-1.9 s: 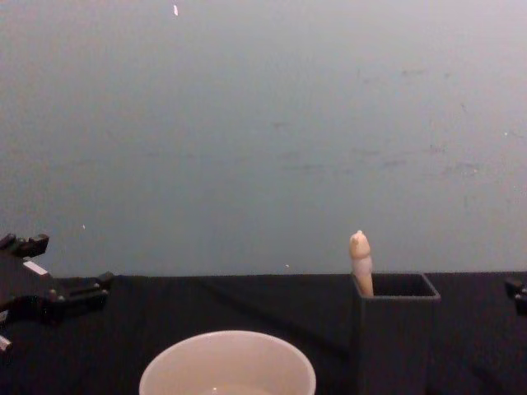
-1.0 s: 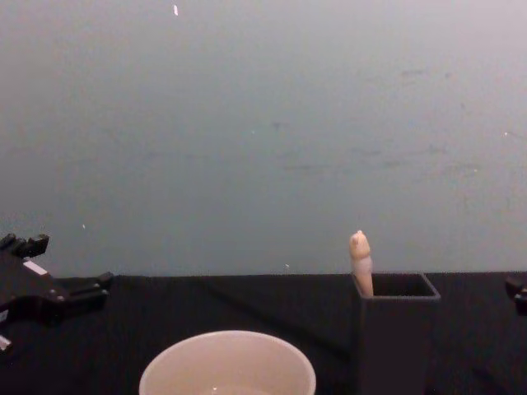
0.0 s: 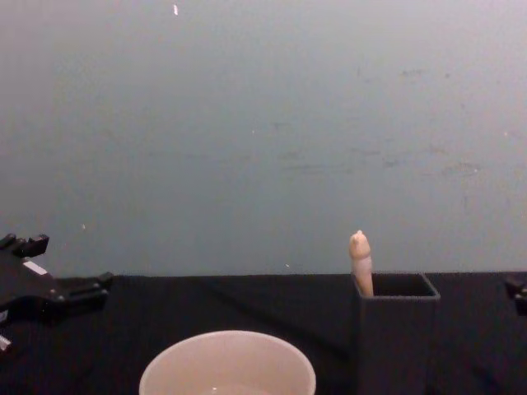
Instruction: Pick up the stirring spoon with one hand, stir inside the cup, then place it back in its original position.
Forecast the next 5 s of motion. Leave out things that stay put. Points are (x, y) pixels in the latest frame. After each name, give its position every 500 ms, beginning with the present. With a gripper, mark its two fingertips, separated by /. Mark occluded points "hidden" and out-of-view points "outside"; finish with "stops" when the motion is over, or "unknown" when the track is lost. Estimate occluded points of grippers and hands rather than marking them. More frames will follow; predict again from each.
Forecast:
metal spoon with wooden handle: (371, 313) (371, 313) (371, 313) (371, 313) (371, 313) (371, 313) (373, 312) (376, 310) (380, 309) (395, 255) (410, 202)
robot's right gripper: (514, 286)/outside (503, 260)/outside (444, 248)/(497, 221) (368, 268)/(419, 240) (341, 262)/(392, 235) (326, 267)/(376, 240) (327, 266)/(377, 239) (337, 259)/(366, 244) (350, 254)/(360, 249) (354, 239)/(364, 233) (380, 153)/(392, 150)

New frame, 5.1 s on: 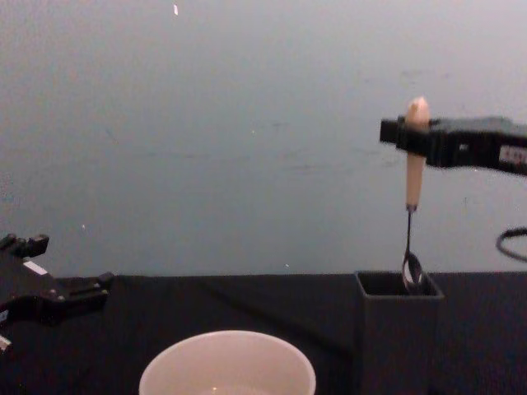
metal spoon with wooden handle: (413, 191) (397, 146) (313, 189) (268, 244) (240, 290) (237, 325) (256, 322) (257, 325) (230, 334) (224, 333) (250, 318)
robot's right gripper: (387, 133)/(399, 130) (376, 76)/(389, 74) (288, 116)/(301, 113) (242, 172)/(256, 168) (218, 217)/(231, 212) (214, 262)/(227, 257) (231, 258)/(243, 253) (247, 261)/(260, 256) (210, 268)/(224, 262) (187, 261)/(201, 255) (223, 245)/(236, 241)

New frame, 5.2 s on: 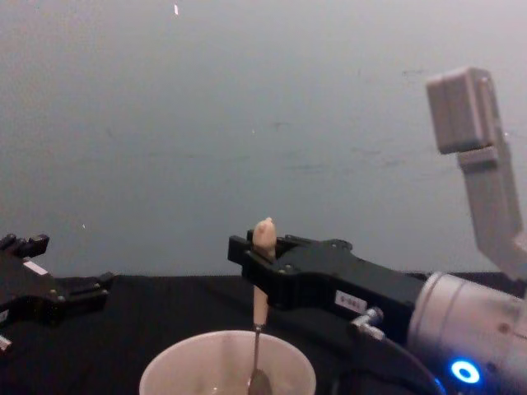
metal spoon with wooden handle: (260, 312) (247, 329) (219, 328) (223, 312) (253, 308) (246, 330) (213, 331) (217, 323) (232, 313) (247, 304) (283, 238)
robot's right gripper: (238, 245)/(251, 240) (227, 257)/(241, 251) (191, 261)/(205, 255) (199, 241)/(213, 237) (232, 236)/(245, 232) (232, 255)/(245, 250) (188, 259)/(203, 254) (190, 238)/(205, 234) (226, 237)/(239, 233) (230, 235)/(244, 231) (258, 166)/(272, 165)

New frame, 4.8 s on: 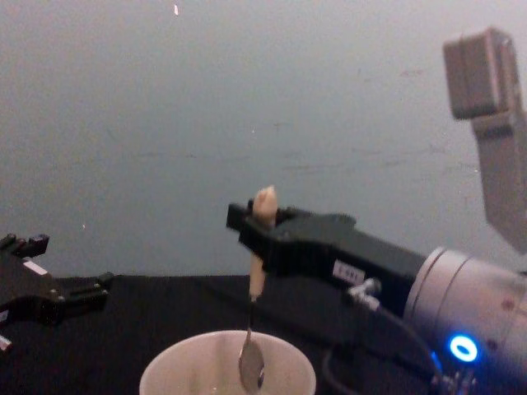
metal spoon with wooden handle: (257, 285) (322, 169) (393, 128) (404, 176) (407, 207) (410, 237) (412, 254) (412, 267) (413, 280) (384, 307) (377, 314)
robot's right gripper: (237, 218)/(251, 215) (307, 98)/(321, 98) (381, 48)/(395, 49) (390, 104)/(405, 103) (389, 140)/(403, 139) (396, 171)/(411, 170) (388, 204)/(403, 202) (386, 207)/(402, 205) (368, 207)/(416, 199) (356, 208)/(428, 196) (390, 119)/(463, 117)

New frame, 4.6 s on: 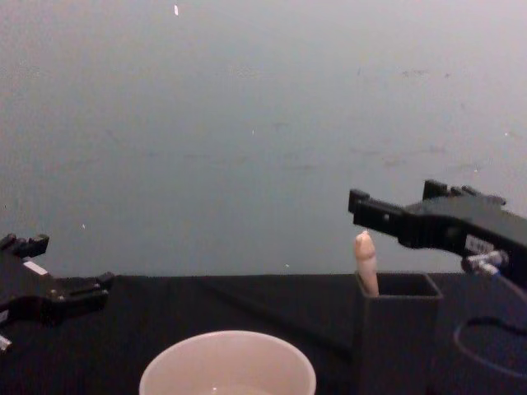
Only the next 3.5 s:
robot's right gripper: (357, 198)/(429, 187) (407, 114)/(480, 112) (459, 213)/outside (463, 296)/outside stops

